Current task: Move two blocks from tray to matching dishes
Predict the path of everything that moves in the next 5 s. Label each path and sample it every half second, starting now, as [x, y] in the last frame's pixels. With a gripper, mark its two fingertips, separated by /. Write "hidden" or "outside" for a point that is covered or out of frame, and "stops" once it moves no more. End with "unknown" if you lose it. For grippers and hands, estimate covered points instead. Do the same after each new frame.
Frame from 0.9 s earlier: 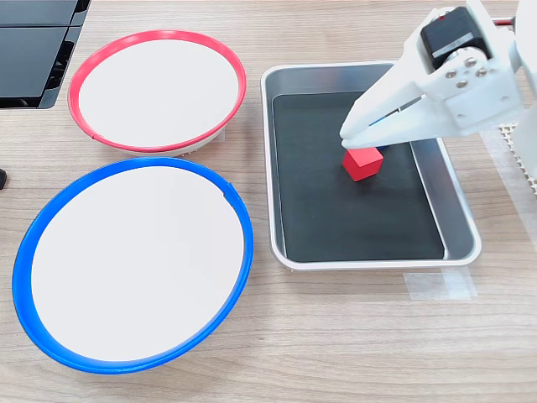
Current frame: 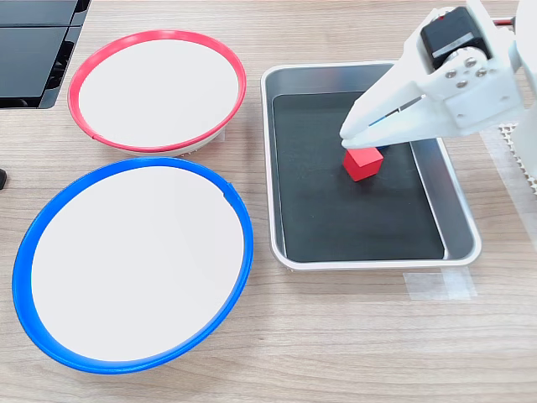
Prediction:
blue cube: [375, 131] [375, 131] [375, 131] [380, 131] [332, 95] [203, 209] [133, 277] [122, 286] stops
red cube: [362, 160] [362, 160] [362, 160] [362, 160] [362, 160] [362, 160] [362, 160] [362, 160] [362, 160] [344, 127] [215, 106]
white robot gripper: [341, 135]/[343, 144] [370, 102]/[379, 107] [371, 96]/[395, 91] [356, 125]/[392, 108] [312, 100]/[347, 86] [181, 212]/[218, 194] [257, 150]/[274, 148] [317, 149]/[355, 134] [339, 166]/[382, 146] [323, 129]/[361, 115] [227, 37]/[236, 39]

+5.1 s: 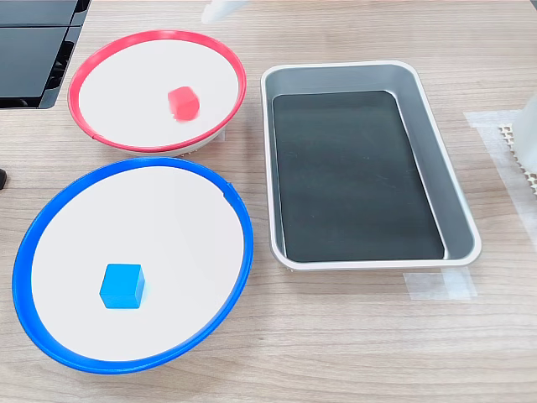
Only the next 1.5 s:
red cube: [184, 103] [149, 102] stops
white robot gripper: [204, 17]/[206, 22] [240, 25]/[245, 39] [331, 120]/[333, 130] [341, 131]/[343, 140]

